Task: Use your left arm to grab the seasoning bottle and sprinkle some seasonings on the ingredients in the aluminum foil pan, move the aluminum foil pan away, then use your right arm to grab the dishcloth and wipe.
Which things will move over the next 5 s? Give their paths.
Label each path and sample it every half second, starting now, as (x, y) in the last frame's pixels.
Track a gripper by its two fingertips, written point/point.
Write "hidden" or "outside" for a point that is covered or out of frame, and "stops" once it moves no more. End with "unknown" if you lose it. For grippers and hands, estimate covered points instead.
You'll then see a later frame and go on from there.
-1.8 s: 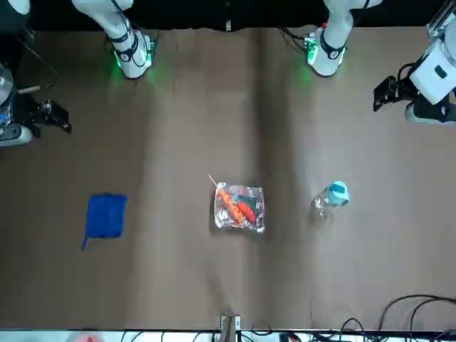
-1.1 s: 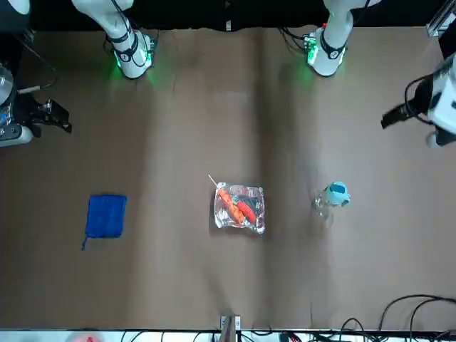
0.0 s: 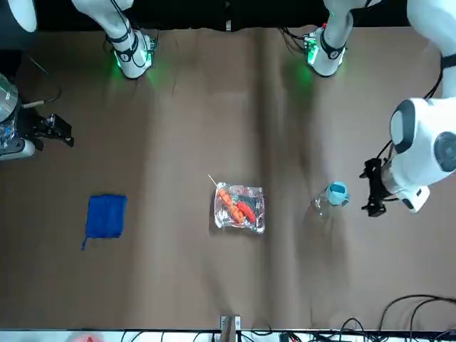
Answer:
clear seasoning bottle with teal cap: (330, 199) (330, 199) (330, 199) (330, 199) (330, 199) (330, 199) (330, 200) (330, 200) (329, 198) (328, 196) (320, 189)
right gripper: (363, 209)/(360, 177) (337, 217)/(335, 185) (333, 216)/(332, 186) (332, 215)/(331, 186) (331, 213)/(331, 188) (331, 211)/(331, 189) (330, 209)/(330, 191) (330, 208)/(330, 190) (329, 207)/(329, 189) (328, 205)/(328, 187) (320, 197)/(319, 180)

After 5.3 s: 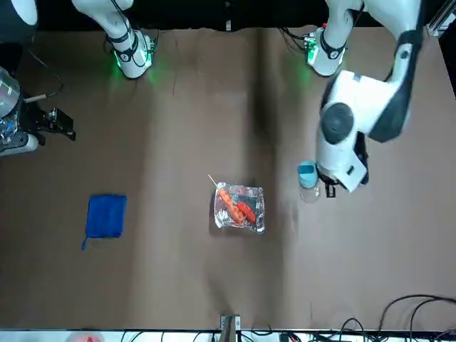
clear seasoning bottle with teal cap: (309, 182) (302, 188) (298, 194) (296, 199) (297, 203) (296, 200) (294, 197) (288, 198) (282, 199) (278, 200) (276, 198)
left gripper: (75, 140)/(75, 135) (75, 140)/(75, 135) (75, 140)/(75, 135) (75, 140)/(75, 135) (75, 140)/(75, 135) (75, 140)/(75, 135) (75, 140)/(75, 135) (75, 141)/(75, 136) (76, 141)/(76, 136) (79, 143)/(79, 138) (87, 151)/(87, 146)
right gripper: (307, 188)/(308, 171) (299, 194)/(302, 177) (293, 199)/(298, 182) (290, 202)/(296, 186) (291, 204)/(298, 189) (290, 201)/(297, 186) (288, 199)/(295, 183) (282, 200)/(289, 185) (276, 202)/(283, 186) (271, 202)/(279, 187) (271, 201)/(278, 185)

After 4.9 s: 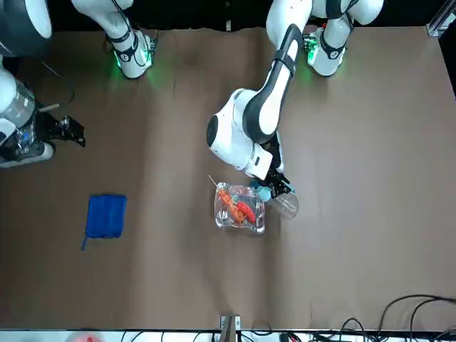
clear seasoning bottle with teal cap: (277, 200) (274, 192) (297, 191) (317, 193) (327, 195) (335, 198) (333, 201) (331, 203) stops
blue dishcloth: (105, 217) (105, 217) (105, 217) (105, 217) (105, 217) (106, 217) (106, 217) (106, 217) (106, 217) (106, 211) (105, 204)
left gripper: (85, 147)/(85, 142) (93, 162)/(93, 157) (100, 187)/(100, 182) (105, 206)/(105, 201) (108, 212)/(108, 207) (111, 217)/(111, 212) (111, 217)/(111, 212) (112, 216)/(112, 212) (112, 215)/(112, 212) (110, 210)/(110, 206) (103, 201)/(103, 197)
right gripper: (271, 202)/(279, 187) (271, 199)/(276, 182) (296, 200)/(298, 181) (318, 202)/(318, 181) (328, 204)/(328, 185) (336, 206)/(336, 188) (334, 209)/(335, 191) (332, 211)/(333, 193) (332, 214)/(333, 194) (335, 222)/(335, 189) (336, 222)/(335, 189)

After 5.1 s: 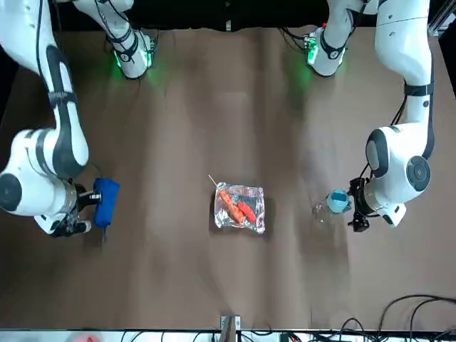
blue dishcloth: (105, 203) (105, 186) (105, 168) (104, 167) (103, 167) (103, 166) (104, 165) (104, 164) (106, 163) (111, 163) (120, 163)
left gripper: (102, 199)/(102, 196) (101, 182)/(101, 178) (100, 165)/(100, 160) (99, 164)/(99, 160) (98, 163)/(98, 159) (98, 163)/(98, 158) (99, 162)/(99, 157) (100, 161)/(100, 157) (101, 161)/(101, 156) (106, 159)/(106, 155) (116, 159)/(116, 155)
right gripper: (336, 222)/(335, 189) (341, 216)/(333, 192) (347, 210)/(331, 194) (317, 203)/(307, 183) (286, 197)/(283, 171) (267, 209)/(265, 187) (253, 215)/(252, 198) (251, 213)/(250, 200) (251, 209)/(251, 202) (251, 208)/(251, 203) (254, 206)/(254, 203)

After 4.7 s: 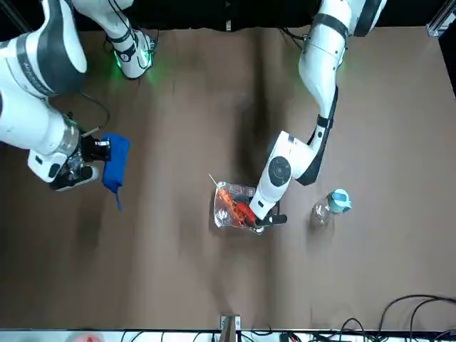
aluminum foil pan with food: (239, 207) (240, 204) (241, 183) (241, 159) (241, 138) (239, 124) stops
blue dishcloth: (115, 162) (124, 163) (141, 170) (159, 177) (171, 184) (197, 193) (208, 199) (218, 203) (227, 203) (232, 203) (225, 205)
left gripper: (110, 158)/(110, 154) (121, 160)/(121, 156) (141, 166)/(141, 161) (161, 172)/(161, 168) (172, 180)/(173, 176) (200, 190)/(202, 186) (213, 194)/(214, 191) (223, 197)/(225, 194) (232, 196)/(234, 193) (237, 196)/(239, 192) (231, 200)/(233, 196)
right gripper: (252, 207)/(252, 204) (256, 205)/(256, 201) (258, 185)/(258, 181) (259, 160)/(259, 156) (257, 136)/(257, 133) (254, 124)/(254, 120) (253, 128)/(253, 118) (257, 140)/(257, 127) (277, 167)/(272, 152) (300, 179)/(295, 163) (325, 163)/(321, 148)

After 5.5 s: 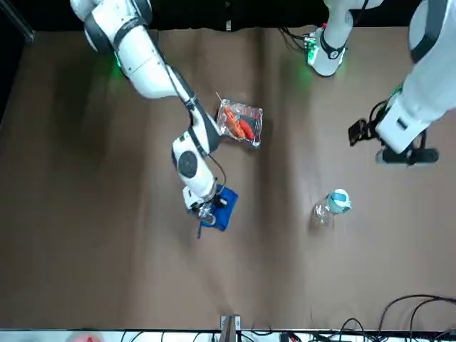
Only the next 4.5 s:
blue dishcloth: (219, 208) (234, 203) (244, 198) (232, 199) (220, 203) (202, 197) (171, 188) (124, 193) (100, 216) (97, 215)
left gripper: (225, 204)/(227, 201) (239, 197)/(240, 193) (248, 191)/(249, 188) (237, 194)/(239, 191) (226, 201)/(227, 197) (207, 197)/(208, 193) (172, 190)/(173, 186) (122, 195)/(122, 191) (97, 214)/(97, 211) (94, 214)/(94, 211)
right gripper: (352, 146)/(350, 133) (356, 133)/(355, 120) (358, 126)/(357, 112) (358, 126)/(357, 113) (359, 128)/(358, 114) (360, 129)/(358, 116) (360, 130)/(358, 117) (359, 131)/(358, 118) (359, 133)/(357, 119) (363, 134)/(362, 120)

